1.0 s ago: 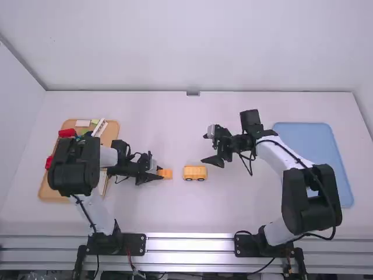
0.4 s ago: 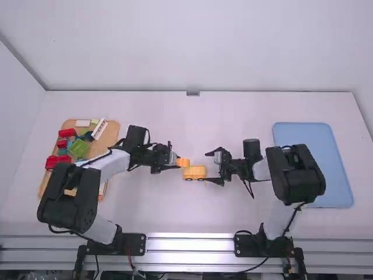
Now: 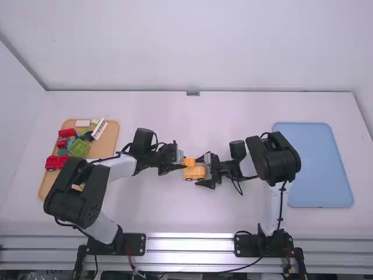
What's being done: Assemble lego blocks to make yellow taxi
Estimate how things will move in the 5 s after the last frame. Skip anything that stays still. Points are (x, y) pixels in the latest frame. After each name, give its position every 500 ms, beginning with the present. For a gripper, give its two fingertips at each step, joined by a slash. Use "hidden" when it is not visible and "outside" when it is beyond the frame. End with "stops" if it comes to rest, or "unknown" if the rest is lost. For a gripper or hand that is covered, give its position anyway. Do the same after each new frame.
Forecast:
small yellow lego brick: (189, 162) (191, 167) (193, 166) (193, 165) (194, 165) (195, 166) (196, 166) (194, 167) (207, 155) (241, 150) (247, 152)
yellow lego car base with wheels: (195, 173) (195, 172) (196, 171) (194, 170) (194, 170) (195, 170) (196, 170) (194, 170) (209, 159) (242, 155) (249, 158)
robot's left gripper: (186, 159)/(186, 166) (189, 163)/(189, 170) (191, 163)/(191, 169) (192, 161)/(192, 168) (192, 163)/(192, 170) (195, 164)/(195, 170) (195, 163)/(195, 170) (189, 157)/(189, 170) (160, 135)/(171, 154) (141, 141)/(159, 153) (140, 137)/(158, 149)
robot's right gripper: (195, 182)/(195, 161) (193, 178)/(193, 164) (193, 176)/(193, 164) (192, 175)/(192, 163) (192, 175)/(192, 163) (193, 175)/(193, 163) (193, 175)/(194, 163) (192, 176)/(192, 164) (202, 167)/(204, 155) (242, 146)/(251, 136) (240, 160)/(252, 144)

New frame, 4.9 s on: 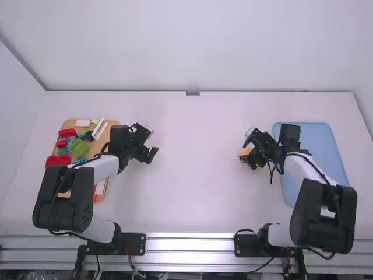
small yellow lego brick: (249, 152) (242, 155) (274, 141) (297, 146) hidden hidden hidden hidden hidden (304, 156) (304, 156)
yellow lego car base with wheels: (249, 158) (245, 160) (277, 146) (297, 151) hidden hidden hidden hidden hidden (301, 159) (301, 159)
robot's left gripper: (140, 137)/(158, 149) (141, 138)/(158, 150) (142, 138)/(159, 150) (142, 137)/(159, 149) (142, 138)/(159, 150) (132, 132)/(152, 144) (129, 128)/(152, 142) (108, 130)/(133, 138) (111, 151)/(125, 153) (117, 159)/(123, 159) (120, 159)/(120, 159)
robot's right gripper: (241, 156)/(254, 139) (240, 163)/(246, 153) (256, 152)/(265, 145) (301, 146)/(314, 145) (292, 153)/(313, 154) (287, 140)/(313, 137) (242, 127)/(266, 115) (243, 126)/(263, 112) (264, 123)/(281, 119) (269, 138)/(275, 138) (267, 157)/(267, 157)

